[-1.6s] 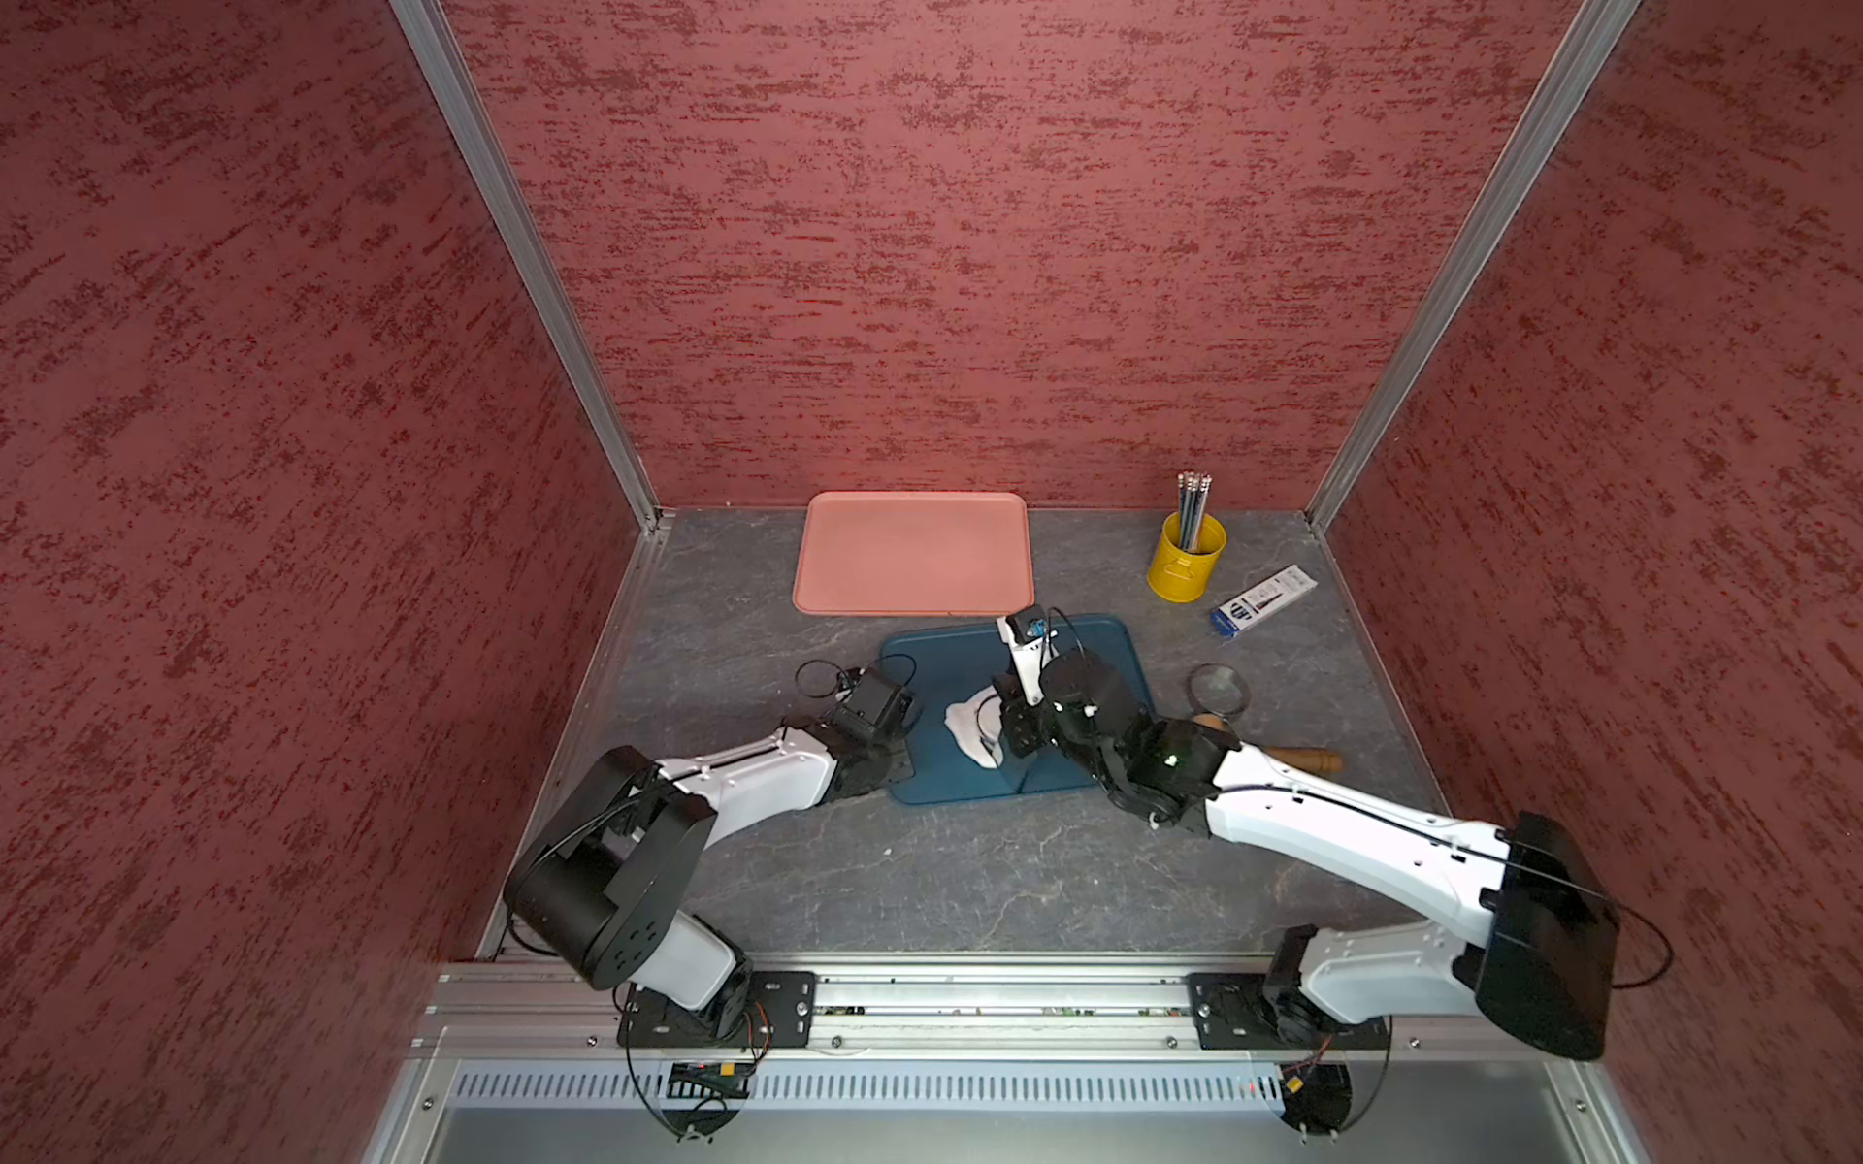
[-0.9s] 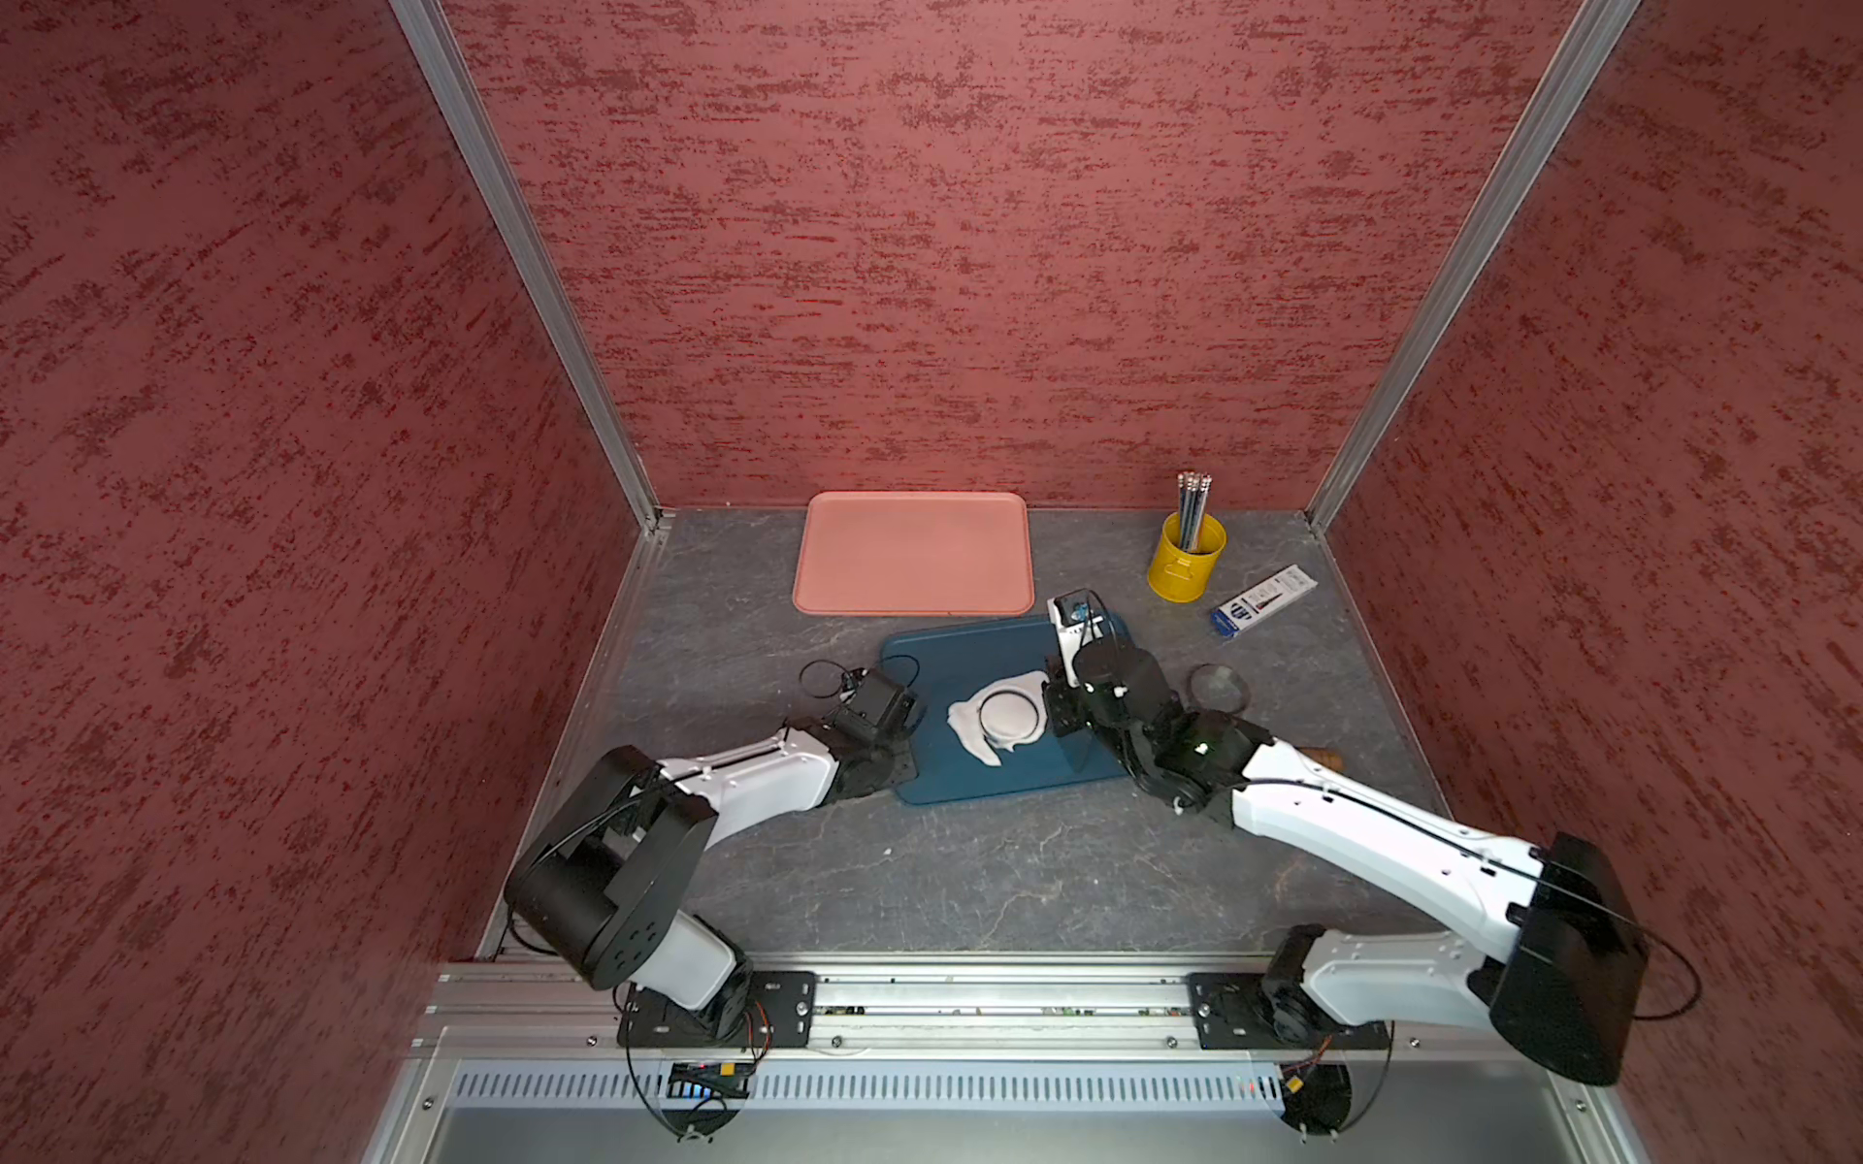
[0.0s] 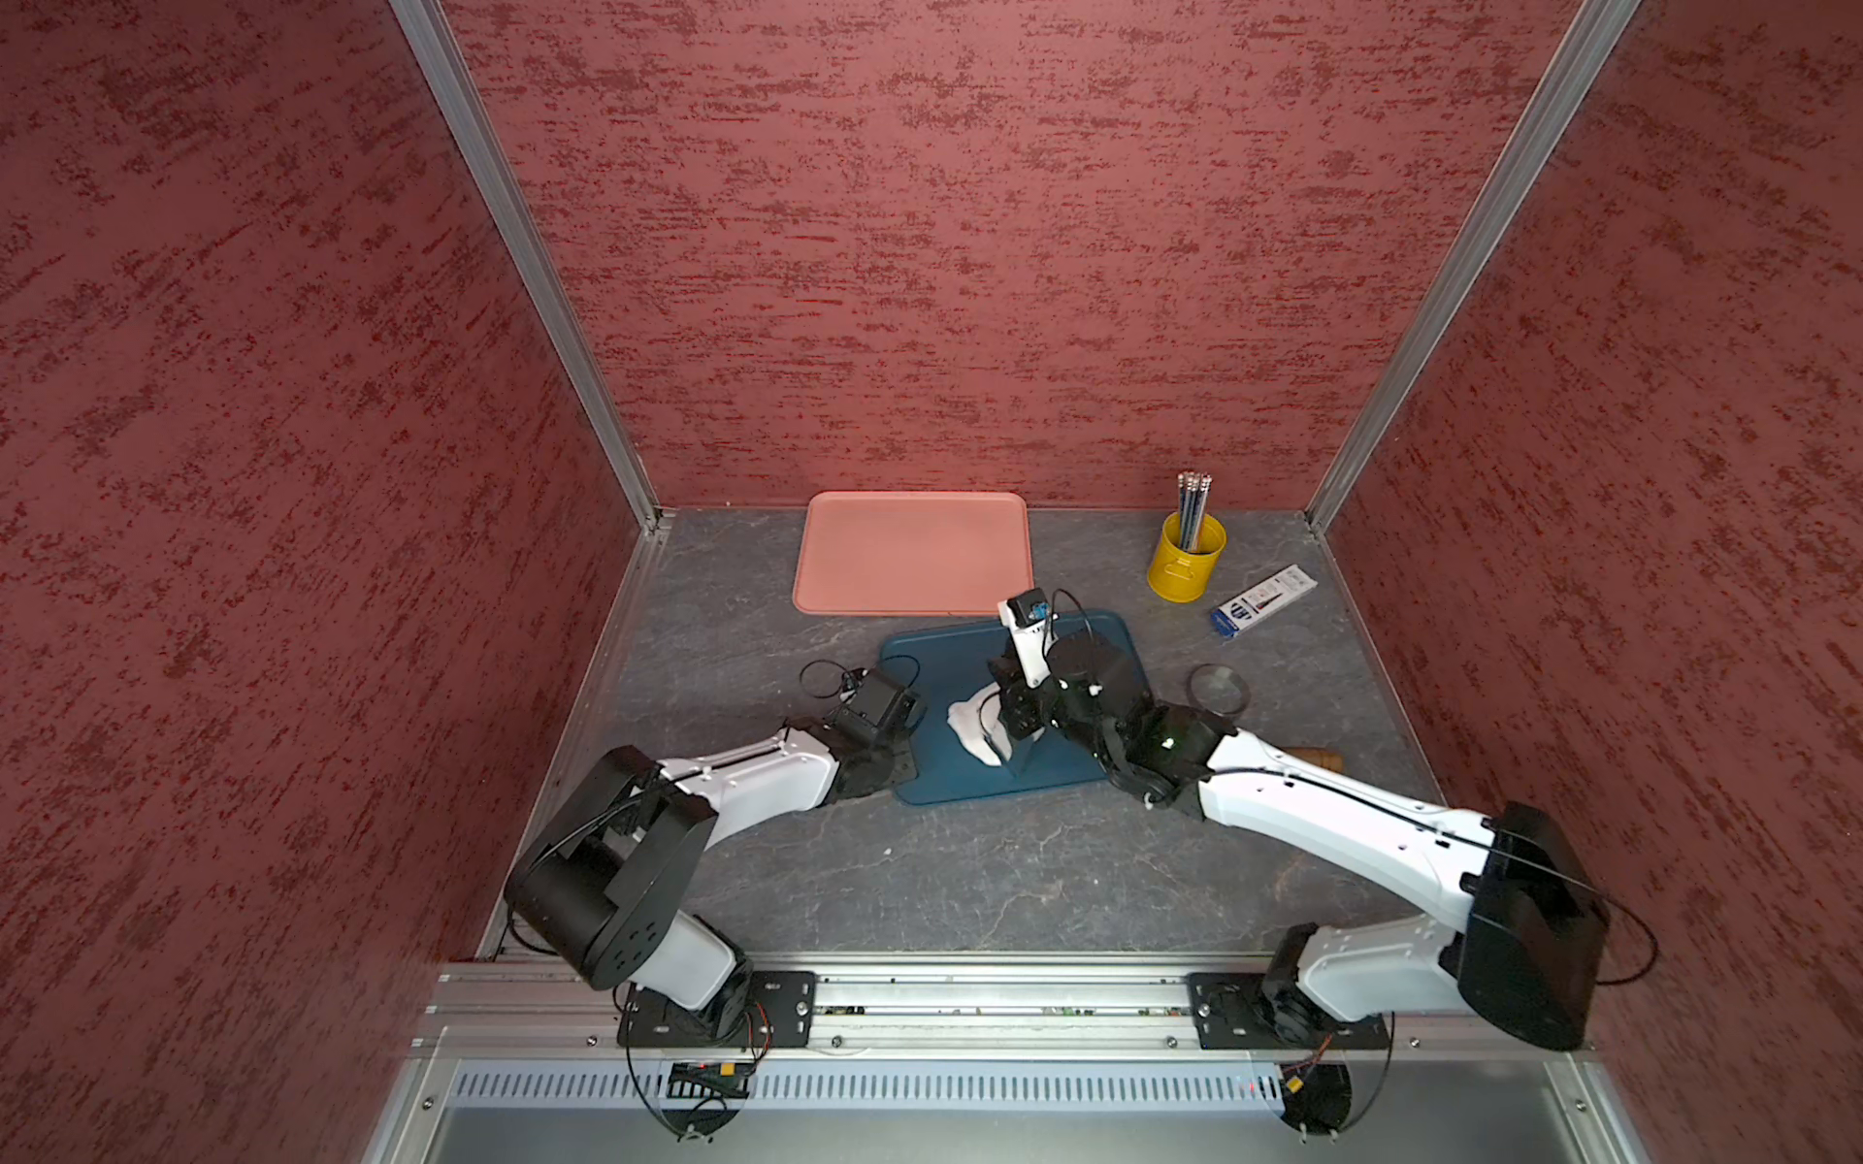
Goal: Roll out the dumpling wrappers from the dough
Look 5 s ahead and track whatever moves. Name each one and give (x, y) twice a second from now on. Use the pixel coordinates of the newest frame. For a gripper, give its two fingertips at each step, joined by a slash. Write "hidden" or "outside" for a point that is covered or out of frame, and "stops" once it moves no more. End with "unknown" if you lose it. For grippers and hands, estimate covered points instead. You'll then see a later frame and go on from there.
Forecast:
metal spatula with black handle: (1007, 719) (1022, 722) (1036, 725) (1039, 726) (1029, 720) (1033, 710) (1048, 704) (1049, 703) (1042, 707) (1057, 693) (1054, 690)
robot's right gripper: (990, 663)/(1001, 657) (992, 659)/(1003, 653) (1016, 670)/(1027, 665) (1024, 669)/(1036, 663) (997, 664)/(1009, 658) (1031, 654)/(1042, 649) (1059, 642)/(1071, 638) (1012, 657)/(1023, 652) (1029, 643)/(1041, 639) (1043, 636)/(1055, 632) (1057, 629)/(1070, 629)

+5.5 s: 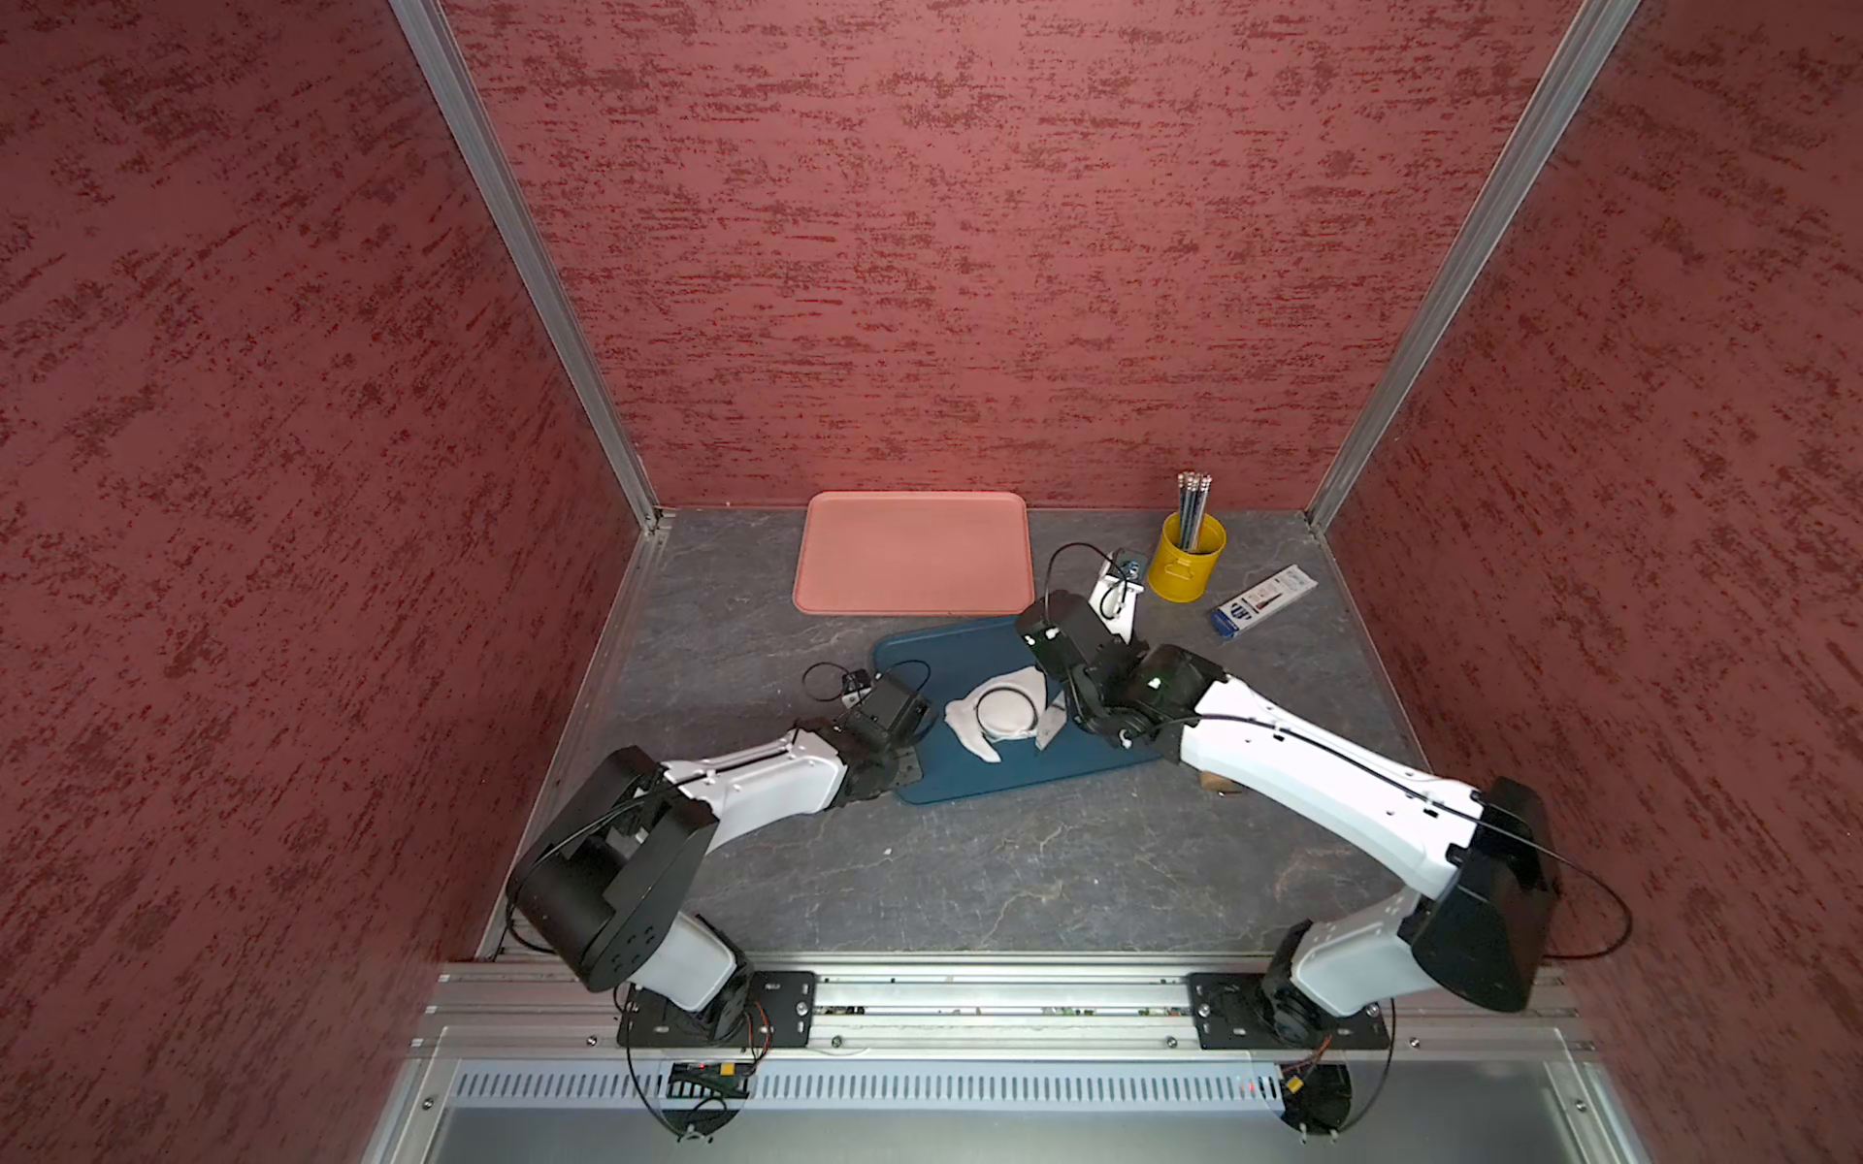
metal spatula with black handle: (1048, 684) (1040, 679) (1035, 675) (1033, 674) (1044, 665) (1067, 657) (1068, 660) (1054, 668) (1069, 659) (1092, 646) (1054, 663)
robot's right gripper: (1078, 620)/(1091, 625) (1074, 624)/(1087, 629) (1071, 616)/(1084, 621) (1080, 620)/(1092, 625) (1099, 621)/(1110, 627) (1110, 616)/(1122, 622) (1079, 582)/(1093, 584) (1070, 609)/(1083, 612) (1087, 622)/(1099, 624) (1100, 586)/(1112, 586) (1048, 608)/(1059, 604)

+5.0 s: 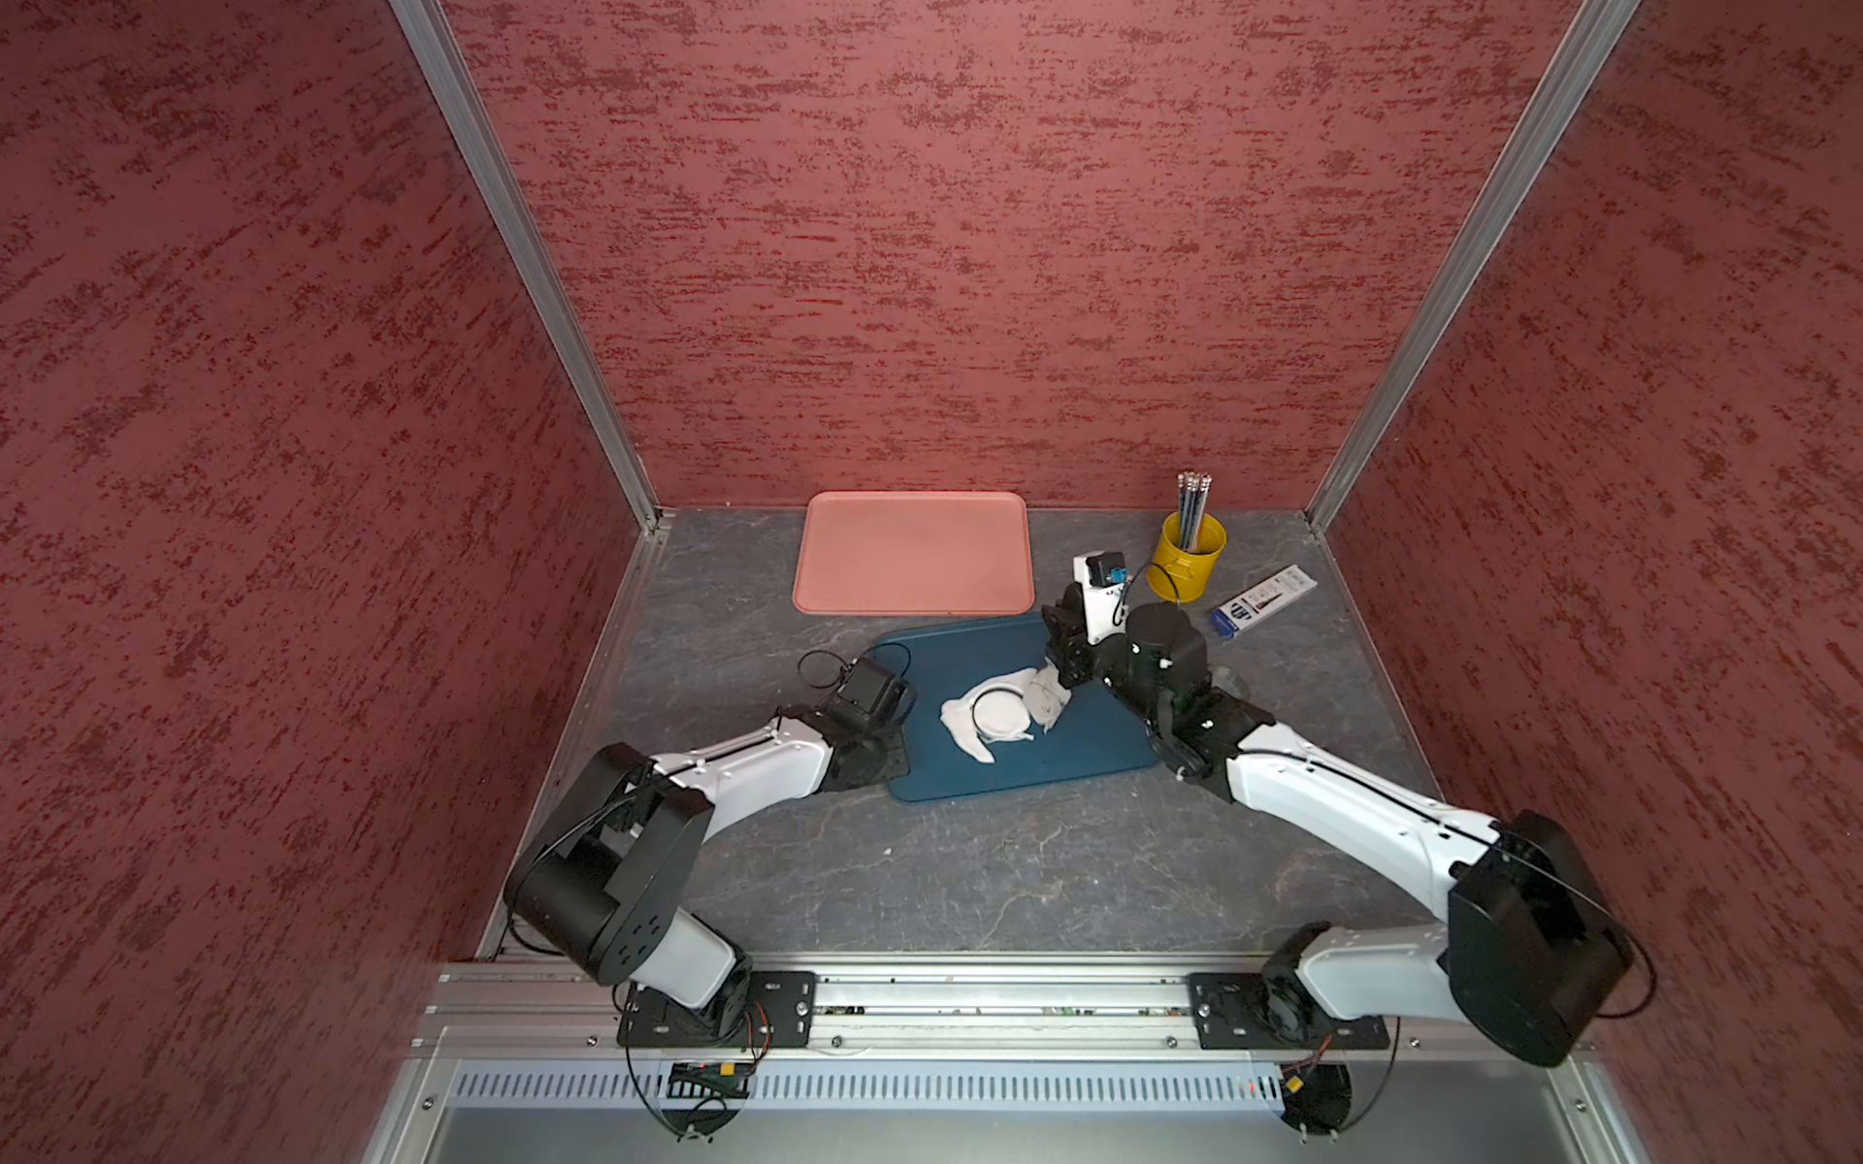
robot's right gripper: (1048, 608)/(1059, 604) (1035, 609)/(1046, 604) (1039, 605)/(1050, 600) (1042, 603)/(1053, 598) (1037, 613)/(1048, 608) (1034, 590)/(1045, 585) (1027, 567)/(1037, 562) (1028, 566)/(1039, 561) (1037, 571)/(1048, 568) (1015, 617)/(1026, 614) (998, 608)/(1009, 605)

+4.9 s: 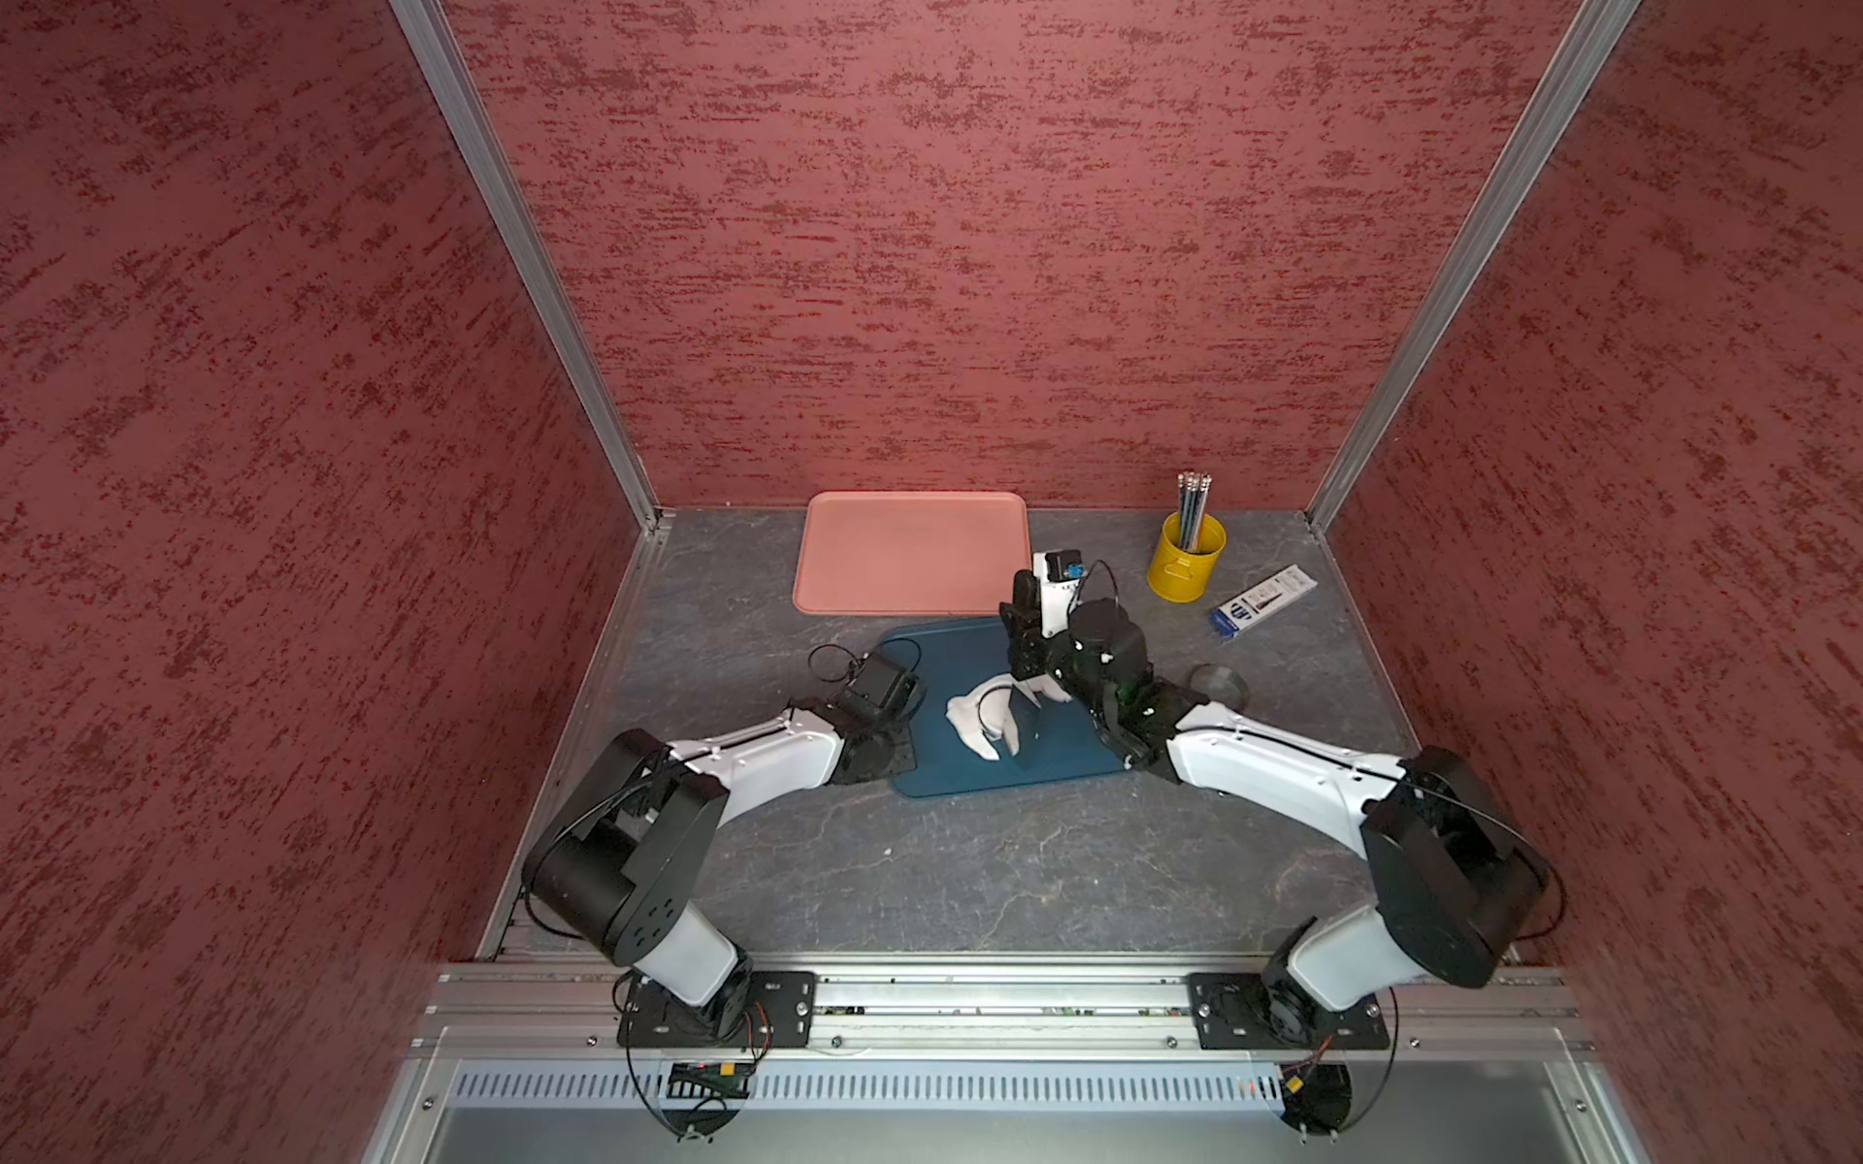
metal spatula with black handle: (1025, 661) (994, 657) (973, 650) (990, 633) (985, 649) (963, 633) (940, 617) (966, 623) (992, 628) (1012, 630) (1013, 630)
robot's left gripper: (890, 755)/(892, 755) (890, 755)/(892, 755) (889, 755)/(891, 755) (889, 755)/(891, 755) (890, 755)/(892, 755) (890, 755)/(892, 755) (889, 755)/(891, 755) (877, 738)/(904, 735) (950, 633)/(984, 647) (999, 614)/(1017, 621) (1002, 595)/(1029, 606)
robot's right gripper: (1001, 609)/(1012, 606) (978, 595)/(989, 593) (946, 567)/(958, 566) (979, 541)/(991, 541) (972, 576)/(984, 575) (962, 566)/(974, 565) (939, 536)/(950, 537) (960, 519)/(971, 520) (970, 527)/(981, 526) stops

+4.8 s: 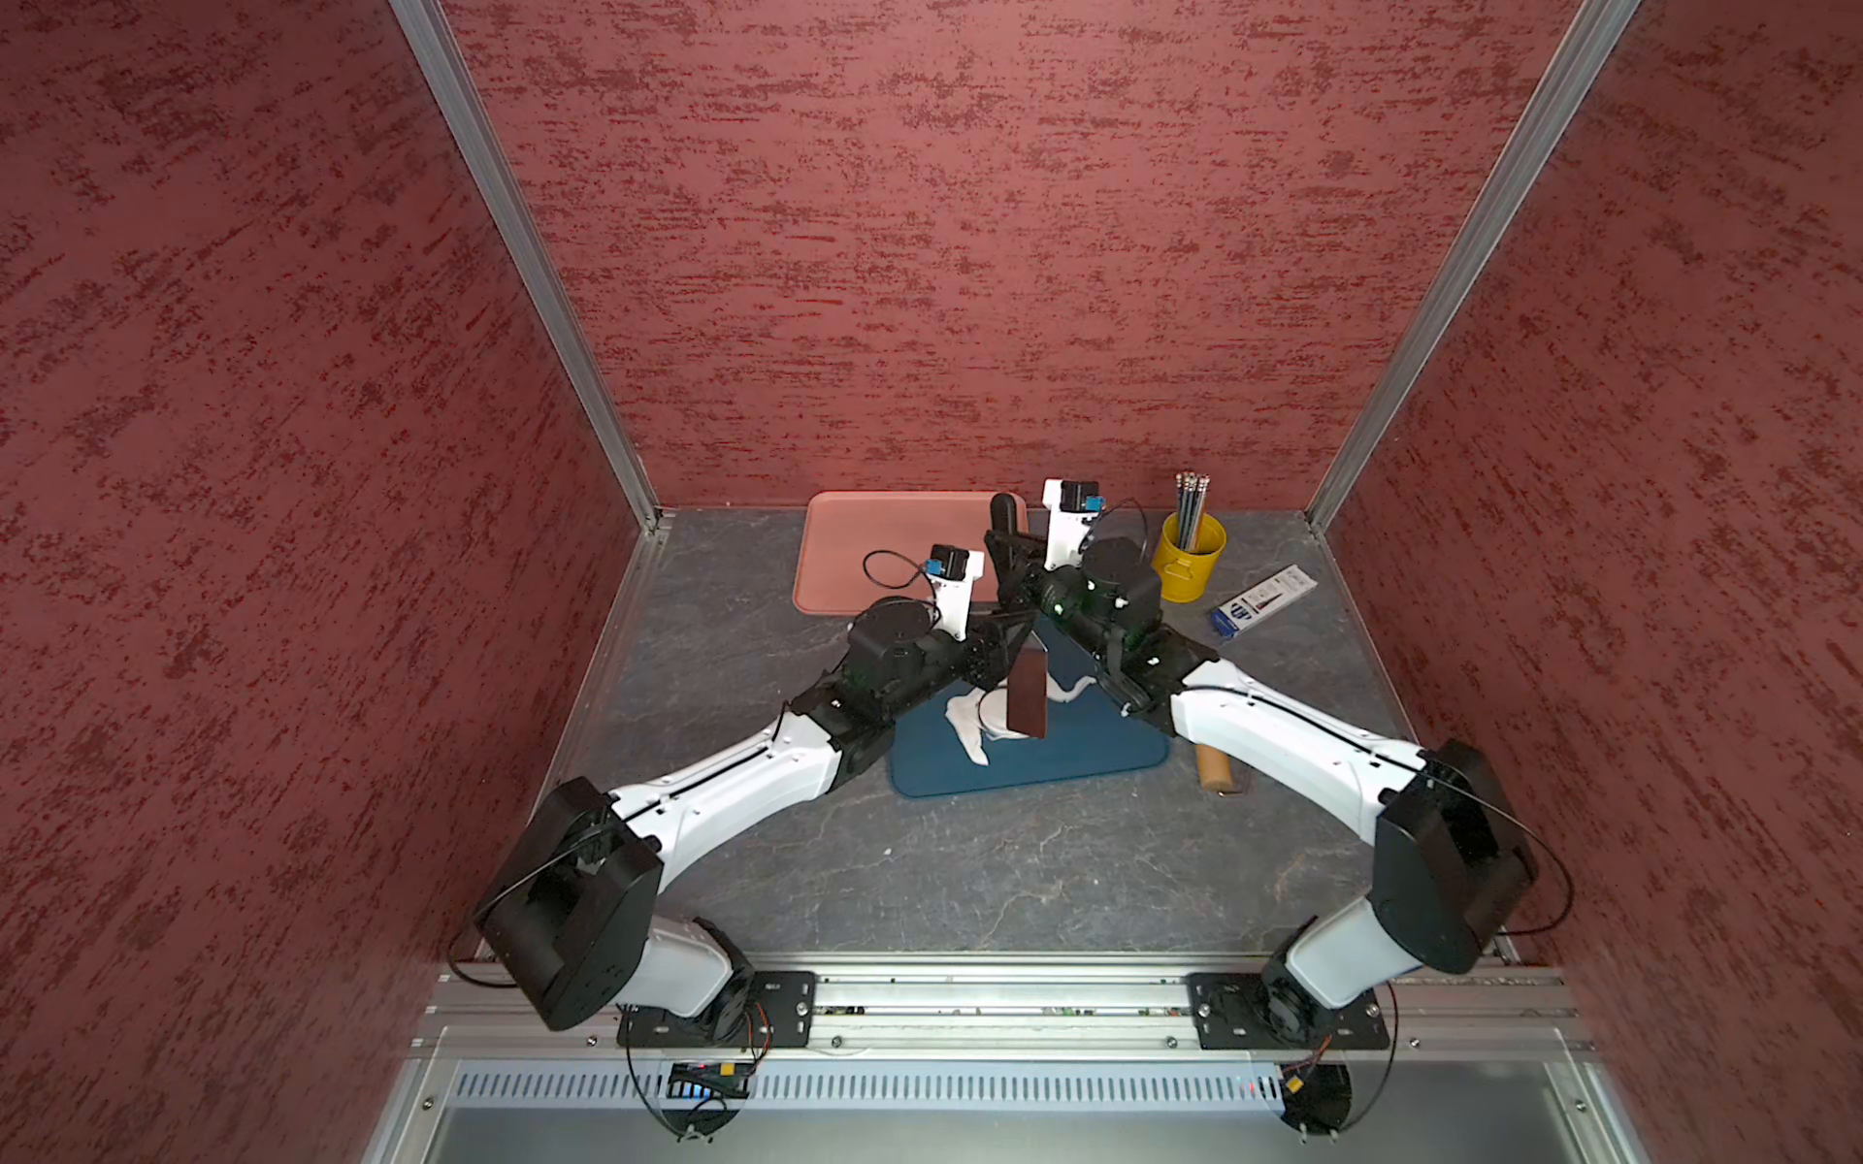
metal spatula with black handle: (1019, 629) (1004, 631) (1006, 648) (1007, 659) (1028, 662) (1055, 676) (1049, 699) (1045, 698) (1029, 684) (1013, 669) (1032, 643)
robot's left gripper: (1004, 603)/(1032, 616) (1005, 596)/(1025, 605) (1005, 621)/(1019, 638) (1014, 636)/(1027, 655) (1017, 637)/(1030, 658) (902, 656)/(937, 660) (880, 765)/(908, 760) (895, 777)/(906, 775) stops
robot's right gripper: (987, 536)/(997, 536) (983, 543)/(993, 542) (1018, 552)/(1043, 557) (1014, 605)/(1036, 611) (1021, 608)/(1031, 610) (1066, 646)/(1078, 647) (1063, 666)/(1074, 669) (1065, 668)/(1075, 673) (1051, 635)/(1060, 640) (1025, 617)/(1035, 622) (1037, 614)/(1047, 619)

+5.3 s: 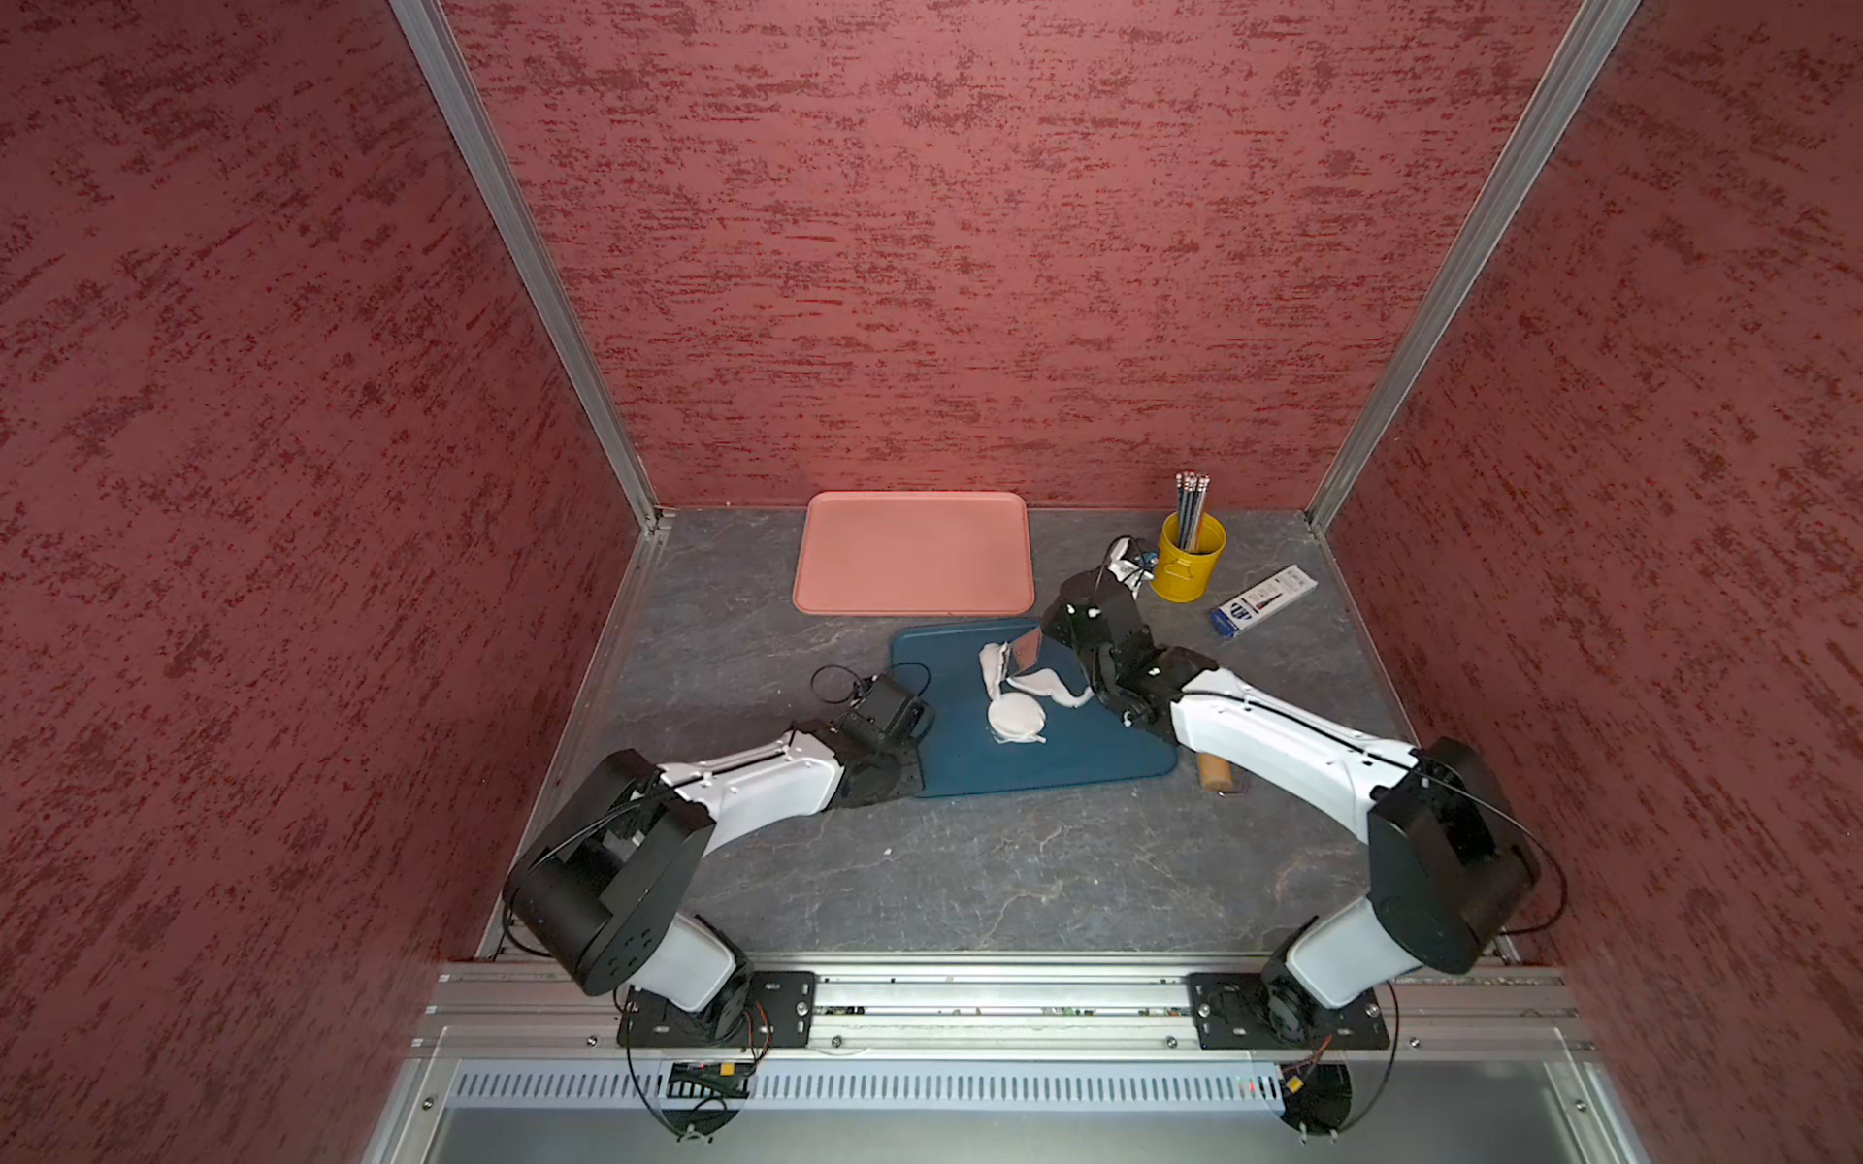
metal spatula with black handle: (1057, 623) (1100, 617) (1162, 622) (1141, 614) (1103, 644) (1125, 668) (1122, 674) (1115, 668) (1107, 655) (1116, 657) (1129, 669)
white dough trimmings: (1025, 678) (1057, 669) (1103, 682) stops
robot's right gripper: (1072, 591)/(1083, 596) (1125, 583)/(1135, 590) (1182, 599)/(1194, 604) (1163, 552)/(1176, 554) (1119, 609)/(1129, 612) (1161, 626)/(1170, 632) (1162, 640)/(1170, 646) (1150, 632)/(1157, 639) (1142, 625)/(1149, 633) (1162, 624)/(1168, 631) (1166, 637)/(1172, 643)

